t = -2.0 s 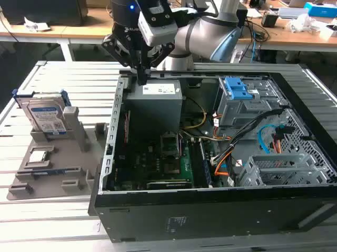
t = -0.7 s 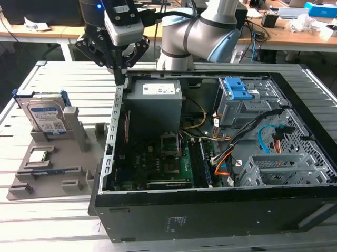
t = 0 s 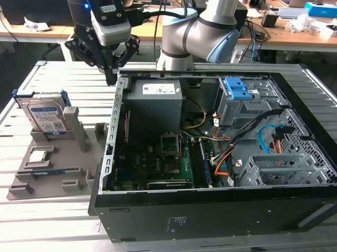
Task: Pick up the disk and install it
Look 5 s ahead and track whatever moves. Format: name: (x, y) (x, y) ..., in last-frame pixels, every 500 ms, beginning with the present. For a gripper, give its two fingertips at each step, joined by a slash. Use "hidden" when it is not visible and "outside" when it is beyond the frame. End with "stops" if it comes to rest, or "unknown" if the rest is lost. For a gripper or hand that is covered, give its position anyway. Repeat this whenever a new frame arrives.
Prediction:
black robot gripper: (109, 85)/(114, 84) (103, 85)/(108, 84) (97, 85)/(102, 84) (91, 85)/(96, 84) (85, 85)/(90, 84) (80, 85)/(84, 84) (75, 85)/(80, 84) (70, 85)/(75, 84) (66, 85)/(70, 84) (61, 85)/(66, 84) (57, 85)/(61, 84)

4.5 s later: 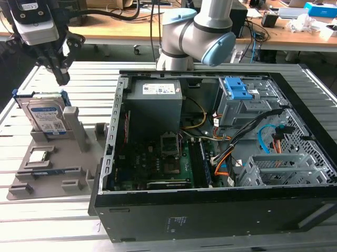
black robot gripper: (61, 85)/(66, 84) (57, 85)/(61, 84) (52, 85)/(57, 84) (46, 85)/(51, 84) (40, 85)/(45, 84) (34, 85)/(38, 84) (28, 85)/(32, 84) (22, 85)/(26, 84) (16, 85)/(21, 84) (11, 85)/(16, 84) (5, 85)/(10, 84)

